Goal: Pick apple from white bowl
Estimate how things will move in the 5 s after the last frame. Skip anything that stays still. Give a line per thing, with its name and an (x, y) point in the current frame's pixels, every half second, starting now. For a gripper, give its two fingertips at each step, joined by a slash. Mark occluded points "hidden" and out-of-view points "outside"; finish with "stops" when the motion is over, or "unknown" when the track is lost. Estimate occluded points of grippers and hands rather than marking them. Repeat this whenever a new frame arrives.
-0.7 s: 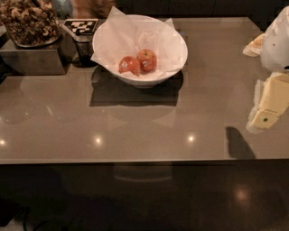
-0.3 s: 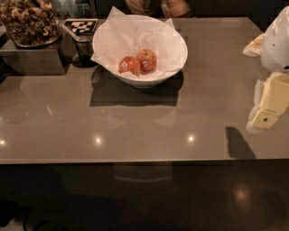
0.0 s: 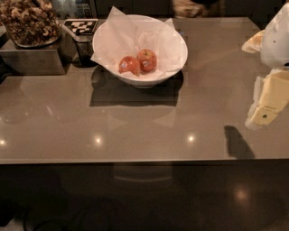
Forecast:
robot gripper: (243, 48)/(250, 126) (221, 35)/(230, 101) (199, 29)/(210, 85) (184, 28)/(194, 77) (175, 25)/(185, 73) (167, 23)/(176, 67) (166, 25)/(173, 63) (162, 37)/(166, 54) (154, 36)/(157, 53) (146, 34)/(150, 57) (143, 39)/(147, 63)

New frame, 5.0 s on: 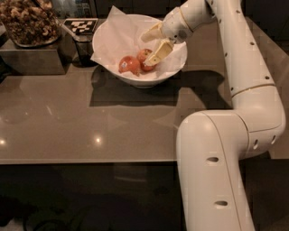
robot gripper: (143, 39)/(147, 63) (145, 42)/(149, 67) (147, 46)/(151, 72) (148, 48)/(152, 74) (148, 46)/(151, 72) (146, 46)/(150, 72) (144, 48)/(147, 75) (143, 49)/(143, 77) (143, 51)/(142, 76) (144, 52)/(143, 74) (147, 51)/(146, 72)

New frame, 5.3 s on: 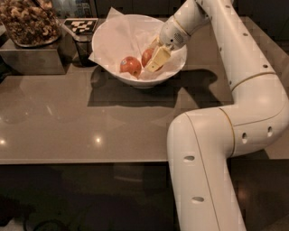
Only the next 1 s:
red apple: (152, 60) (152, 49) (156, 34)
robot gripper: (149, 50)/(148, 70) (149, 38)/(147, 58) (153, 23)/(149, 43)

